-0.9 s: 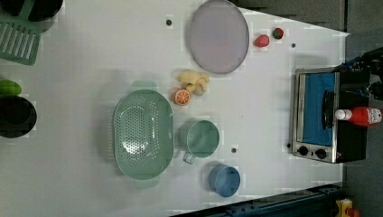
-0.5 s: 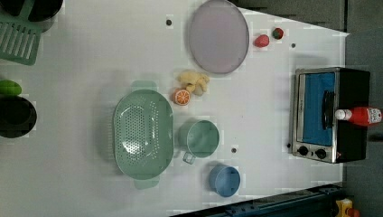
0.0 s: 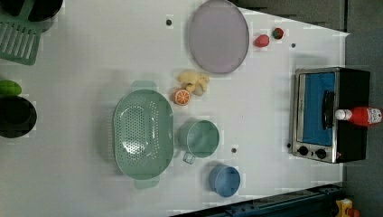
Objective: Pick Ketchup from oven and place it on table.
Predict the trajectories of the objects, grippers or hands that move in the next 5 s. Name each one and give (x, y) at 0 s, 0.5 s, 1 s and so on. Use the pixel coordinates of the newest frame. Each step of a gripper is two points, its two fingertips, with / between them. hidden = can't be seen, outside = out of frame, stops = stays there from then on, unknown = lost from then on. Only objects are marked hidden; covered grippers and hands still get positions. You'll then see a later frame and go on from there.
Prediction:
red ketchup bottle: (361, 116) (361, 116) (361, 116) (361, 116) (362, 113) (361, 112) (357, 86) (310, 82) (271, 104) (255, 114) (247, 115)
black robot gripper: outside outside outside (364, 104)/(362, 128) (369, 105)/(367, 123) (368, 104)/(366, 121) (363, 75)/(366, 95) (312, 70)/(321, 90) (272, 93)/(281, 110) (255, 104)/(264, 119) (243, 101)/(255, 119)

